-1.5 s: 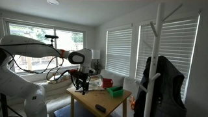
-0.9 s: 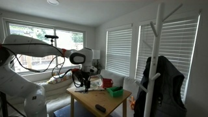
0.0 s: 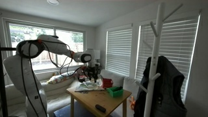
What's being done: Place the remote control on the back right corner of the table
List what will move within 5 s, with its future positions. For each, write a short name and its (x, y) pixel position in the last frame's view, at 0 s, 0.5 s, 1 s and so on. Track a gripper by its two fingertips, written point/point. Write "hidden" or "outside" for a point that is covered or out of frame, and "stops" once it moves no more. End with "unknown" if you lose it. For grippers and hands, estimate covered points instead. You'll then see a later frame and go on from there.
gripper: (96, 82)/(91, 80) (95, 83)/(91, 81) (94, 82)/(92, 79) (90, 81)/(91, 79) (90, 83)/(91, 81) (91, 85)/(92, 82) (90, 86)/(91, 83) (89, 88)/(91, 85) (89, 88)/(91, 85) (90, 88)/(91, 86) (91, 85)/(92, 84)

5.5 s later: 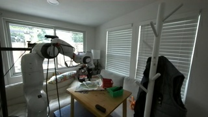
white remote control: (92, 81) (91, 84) (93, 91) (93, 93) (97, 96) (103, 100) (105, 100) (106, 102) (107, 104) (107, 105) (107, 106)
gripper: (90, 81)/(91, 79) (88, 84)/(89, 82) (90, 92)/(92, 90) (89, 94)/(93, 93) (93, 99)/(96, 97) (99, 102)/(101, 99) (100, 102)/(103, 99) (102, 103)/(105, 100) (102, 105)/(105, 102) (103, 105)/(105, 103) (102, 105)/(107, 100)

